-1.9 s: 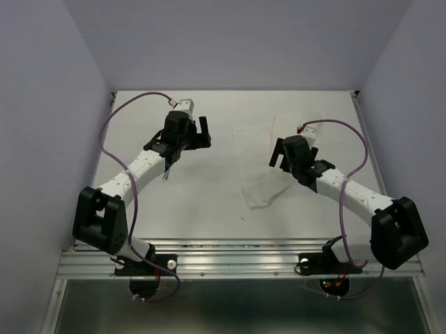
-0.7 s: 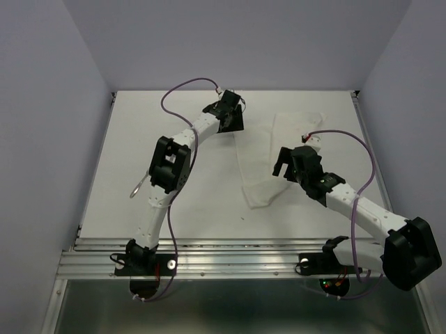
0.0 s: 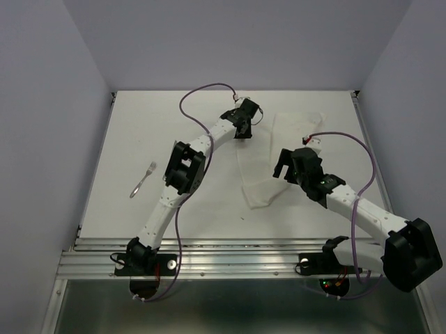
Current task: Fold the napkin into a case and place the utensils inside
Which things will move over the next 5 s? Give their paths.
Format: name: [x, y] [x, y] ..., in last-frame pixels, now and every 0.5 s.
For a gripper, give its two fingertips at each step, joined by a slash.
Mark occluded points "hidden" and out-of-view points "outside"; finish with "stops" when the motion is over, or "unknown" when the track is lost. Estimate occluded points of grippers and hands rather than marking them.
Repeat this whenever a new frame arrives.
white cloth napkin: [273, 154] [263, 157] [255, 159] [255, 159] [255, 154] [251, 116] [254, 96] [259, 104] [259, 124] [268, 96] [268, 141]
robot's left gripper: [238, 137]/[244, 137] [223, 145]/[223, 145] [218, 154]/[218, 154] [219, 154]/[219, 154] [219, 154]/[219, 154] [202, 131]/[202, 131] [199, 49]/[199, 49] [191, 47]/[191, 47] [200, 74]/[200, 74] [183, 53]/[183, 53] [164, 68]/[164, 68]
robot's right gripper: [277, 167]/[298, 172] [268, 174]/[289, 176] [242, 202]/[252, 195] [244, 207]/[248, 203] [248, 193]/[248, 193] [291, 144]/[291, 144] [332, 63]/[332, 63] [348, 64]/[348, 64] [331, 80]/[331, 80] [374, 52]/[374, 52] [395, 66]/[395, 66]

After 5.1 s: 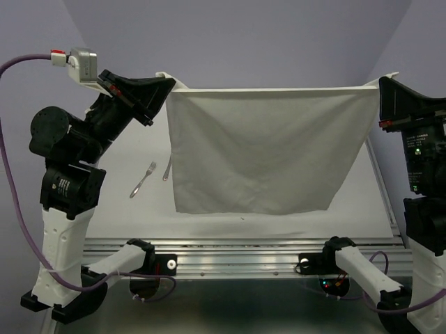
white cloth napkin: [268, 148] [259, 184] [256, 170] [254, 155] [253, 161] [252, 169] [253, 173] [253, 176] [252, 177] stops
robot's left gripper: [171, 76]/[171, 76] [201, 114]/[201, 114] [209, 114]/[209, 114] [205, 100]/[205, 100] [201, 119]/[201, 119] [201, 139]/[201, 139] [207, 164]/[207, 164] [207, 179]/[207, 179] [206, 184]/[206, 184] stops
robot's right gripper: [389, 71]/[389, 71] [329, 110]/[329, 110] [314, 109]/[314, 109] [307, 95]/[307, 95] [304, 112]/[304, 112] [307, 145]/[307, 145] [311, 169]/[311, 169] [309, 178]/[309, 178] [307, 188]/[307, 188] [312, 184]/[312, 184] [311, 195]/[311, 195]

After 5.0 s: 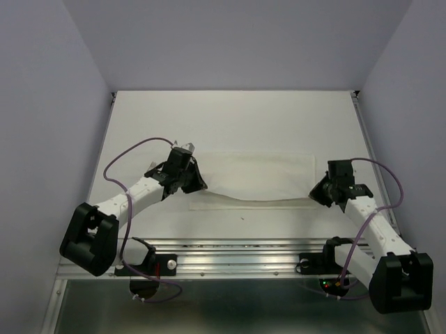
robot's left gripper: [206, 187]/[206, 187] [203, 193]/[209, 192] [200, 185]/[206, 184] [189, 185]/[196, 183] [198, 188]/[201, 187] [200, 191]/[204, 190] [198, 192]/[204, 190] [202, 183]/[207, 181] [187, 184]/[195, 182] [189, 191]/[193, 189] [190, 191]/[190, 191]
robot's right gripper: [311, 195]/[311, 195] [307, 199]/[314, 206] [311, 187]/[317, 192] [310, 191]/[314, 195] [310, 197]/[313, 199] [311, 193]/[314, 196] [313, 190]/[324, 199] [315, 191]/[316, 191] stops

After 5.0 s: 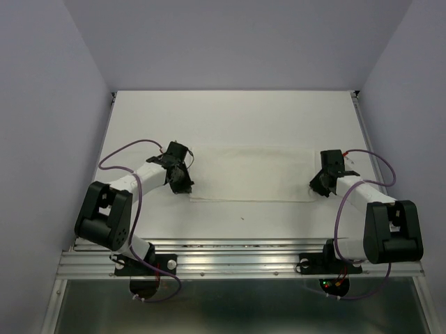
robot's left gripper: [190, 191]/[190, 191] [193, 192]/[193, 192] [193, 197]/[193, 197] [196, 196]/[196, 196] [194, 210]/[194, 210] [195, 212]/[195, 212] [195, 194]/[196, 194] [216, 162]/[216, 162] [236, 165]/[236, 165] [232, 160]/[232, 160] [224, 158]/[224, 158]
robot's right gripper: [313, 188]/[314, 188] [312, 188]/[318, 193] [311, 191]/[322, 201] [314, 183]/[325, 194] [306, 181]/[318, 191] [241, 198]/[244, 197] [260, 168]/[262, 169] [276, 157]/[276, 157] [256, 156]/[256, 156] [258, 151]/[258, 151] [274, 149]/[274, 149]

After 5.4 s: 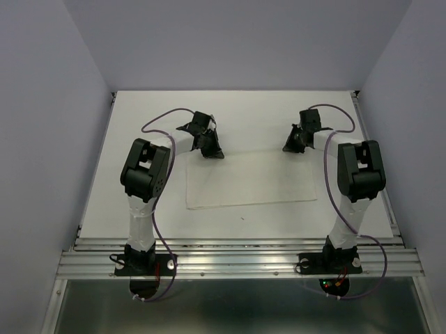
robot's left gripper: [222, 157]/[222, 157] [219, 156]/[219, 156] [203, 154]/[203, 154] [190, 158]/[190, 158] [182, 167]/[182, 167] [181, 202]/[185, 200] [186, 202]/[189, 200] [188, 201]/[188, 201] [193, 195]/[193, 195] [192, 211]/[192, 211] [189, 215]/[194, 214]
robot's right gripper: [285, 149]/[285, 149] [302, 148]/[302, 148] [303, 148]/[303, 148] [305, 148]/[305, 148] [309, 146]/[310, 146] [303, 161]/[305, 162] [303, 161]/[305, 162] [302, 161]/[305, 162] [302, 161]/[305, 162] [299, 160]/[304, 162] [228, 191]/[234, 190]

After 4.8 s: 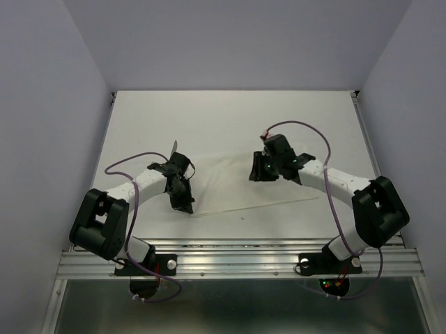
robot's left gripper: [192, 212]/[192, 212] [186, 204]/[186, 204] [196, 185]/[196, 185] [200, 189]/[200, 189] [202, 188]/[202, 188] [194, 191]/[194, 191] [192, 192]/[192, 192] [197, 171]/[197, 171] [206, 172]/[206, 172] [206, 164]/[206, 164] [202, 156]/[202, 156]
robot's right gripper: [251, 177]/[257, 177] [211, 196]/[216, 195] [201, 208]/[203, 207] [204, 211]/[206, 211] [211, 215]/[213, 214] [203, 206]/[205, 205] [199, 217]/[200, 216] [234, 163]/[236, 163] [271, 152]/[273, 152] [291, 153]/[293, 154] [293, 158]/[296, 159]

